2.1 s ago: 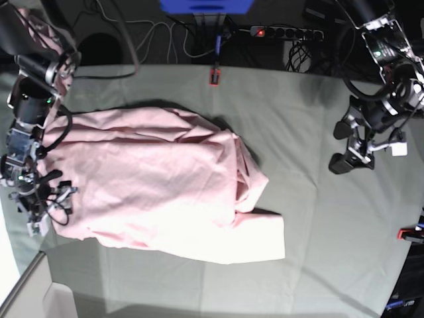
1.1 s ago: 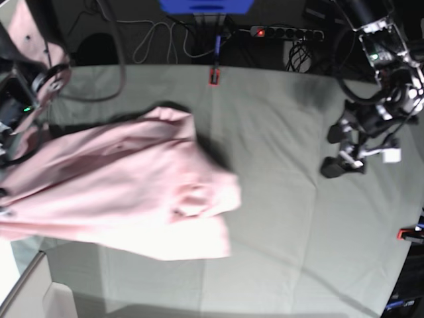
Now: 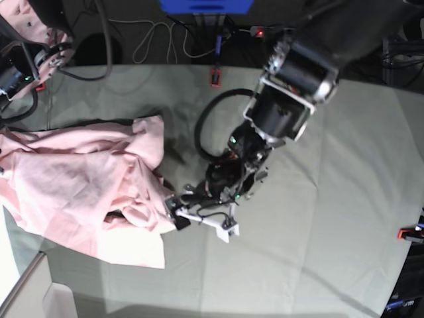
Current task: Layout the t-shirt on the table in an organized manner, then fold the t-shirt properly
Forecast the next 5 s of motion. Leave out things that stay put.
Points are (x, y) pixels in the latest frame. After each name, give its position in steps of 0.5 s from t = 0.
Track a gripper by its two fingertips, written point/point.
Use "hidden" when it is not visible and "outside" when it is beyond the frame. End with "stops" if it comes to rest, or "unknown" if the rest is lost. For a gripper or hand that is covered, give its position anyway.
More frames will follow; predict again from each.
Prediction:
pink t-shirt: (85, 191) (85, 191) (85, 191) (85, 191) (85, 191) (88, 191) (107, 190) (157, 185) (155, 187) (155, 185) (160, 190)
robot's left gripper: (205, 200)/(175, 215) (194, 206)/(162, 217) (162, 211)/(162, 211) (194, 233)/(194, 233) (166, 186)/(136, 203) (183, 194)/(182, 195) (254, 237)/(253, 237) (405, 210)/(405, 211) (326, 190)/(324, 194) (308, 145)/(297, 172) (298, 217)/(298, 218)
robot's right gripper: outside outside outside outside outside outside outside (11, 226)/(10, 226) (13, 248)/(12, 247) (6, 227)/(5, 227) (7, 225)/(6, 225)

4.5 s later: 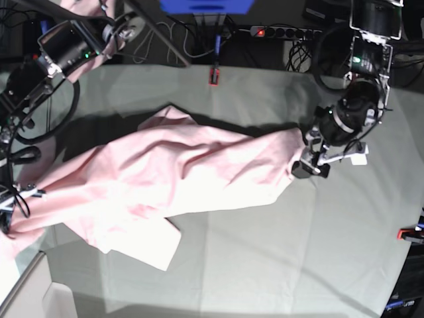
pink t-shirt: (155, 185) (160, 190) (190, 236) (189, 236) (183, 228) (184, 230) (185, 231) (185, 231) (185, 231) (193, 222) (223, 205)
robot's left gripper: (308, 145)/(297, 172) (298, 217)/(298, 218) outside outside (339, 285)/(337, 298) (272, 160)/(270, 172) (239, 165)/(230, 174) (241, 174)/(231, 183) (237, 178)/(237, 179) (284, 161)/(283, 162) (359, 164)/(359, 165)
robot's right gripper: (6, 227)/(5, 227) (7, 225)/(6, 225) (10, 261)/(9, 261) (33, 277)/(32, 276) (44, 281)/(27, 277) (35, 239)/(11, 234) (42, 211)/(18, 208) (34, 204)/(11, 201) (35, 206)/(12, 203) (36, 206)/(13, 203) (109, 158)/(82, 162)

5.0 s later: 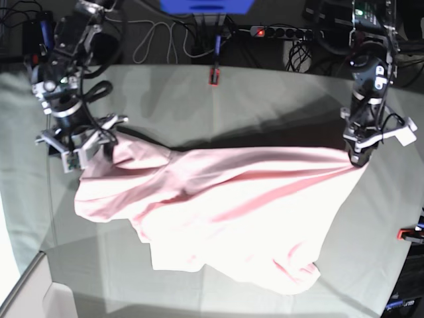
pink t-shirt: (223, 205) (224, 206) (226, 212) (225, 232) (206, 264) (187, 296) (193, 284) (223, 246) (230, 203) (234, 188) (238, 176)
robot's left gripper: (359, 164)/(359, 165) (363, 169)/(363, 170) (364, 167)/(364, 168) (390, 236)/(390, 237) outside outside outside (321, 202)/(321, 202) (352, 142)/(351, 143) (386, 143)/(385, 143) (373, 111)/(373, 112)
robot's right gripper: (109, 158)/(82, 162) (132, 131)/(107, 135) (118, 135)/(116, 136) (69, 210)/(66, 211) (49, 304)/(46, 304) outside (43, 308)/(40, 308) (99, 200)/(96, 201) (110, 117)/(108, 118) (110, 89)/(107, 89) (111, 77)/(109, 78)

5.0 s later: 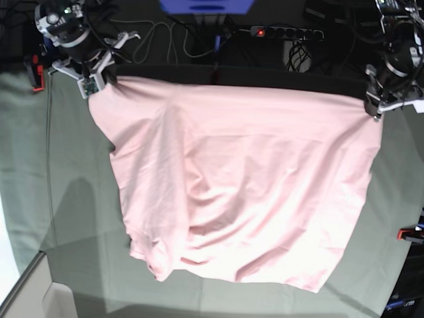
pink t-shirt: (238, 176) (238, 175) (237, 172) (237, 172) (237, 172) (237, 172) (237, 172) (237, 172) (234, 173) (215, 178) (213, 178)
robot's left gripper: (373, 111)/(373, 112) (371, 115)/(371, 116) (382, 109)/(372, 138) (410, 112)/(403, 141) (410, 111)/(403, 141) (410, 112)/(403, 141) (411, 113)/(404, 142) (411, 112)/(404, 142) (415, 112)/(409, 142) (387, 150)/(381, 180) (362, 159)/(350, 188)
robot's right gripper: (111, 77)/(109, 78) (106, 72)/(89, 77) (86, 139)/(62, 142) (99, 205)/(79, 208) (138, 209)/(120, 212) (137, 213)/(136, 213) (123, 212)/(116, 212) (141, 202)/(122, 204) (111, 213)/(110, 213) (38, 141)/(37, 141) (46, 122)/(28, 123)

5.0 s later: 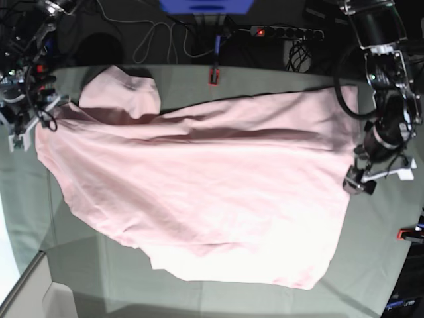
pink t-shirt: (213, 178) (213, 178) (213, 178) (222, 175) (237, 172) (237, 172) (237, 172) (236, 172) (232, 174) (219, 180) (216, 182)
robot's left gripper: (362, 159)/(350, 188) (369, 125)/(359, 154) (378, 105)/(370, 134) (386, 111)/(379, 141) (387, 117)/(380, 147) (389, 118)/(382, 148) (401, 112)/(395, 142) (401, 116)/(396, 146) (401, 114)/(395, 144) (400, 110)/(394, 141) (404, 110)/(397, 140)
robot's right gripper: (46, 122)/(28, 123) (72, 176)/(51, 180) (115, 186)/(96, 192) (133, 167)/(132, 168) (188, 101)/(172, 120) (168, 195)/(148, 212) (154, 192)/(135, 204) (166, 186)/(148, 197) (141, 227)/(140, 228) (102, 275)/(92, 275) (82, 291)/(63, 289)

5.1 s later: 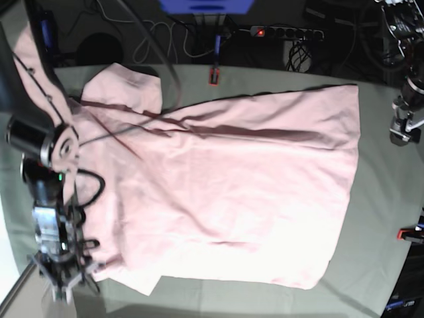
pink t-shirt: (215, 182) (215, 182) (215, 182) (215, 182) (214, 183) (212, 184) (219, 180) (222, 179) (223, 182) (221, 193) (221, 191)
robot's left gripper: (405, 110)/(397, 140) (372, 81)/(359, 108) (361, 96)/(346, 122) (363, 90)/(349, 110) (352, 98)/(339, 110) (341, 102)/(340, 103) (399, 136)/(398, 137) (418, 158)/(417, 159) (417, 155)/(416, 157) (417, 155)/(416, 156) (412, 153)/(411, 154)
robot's right gripper: (79, 277)/(60, 275) (73, 233)/(53, 230) (84, 180)/(63, 181) (82, 148)/(61, 149) (83, 140)/(62, 141) (90, 122)/(69, 124) (99, 101)/(78, 103) (94, 96)/(74, 97) (100, 109)/(89, 109) (85, 185)/(83, 186) (102, 198)/(76, 204)

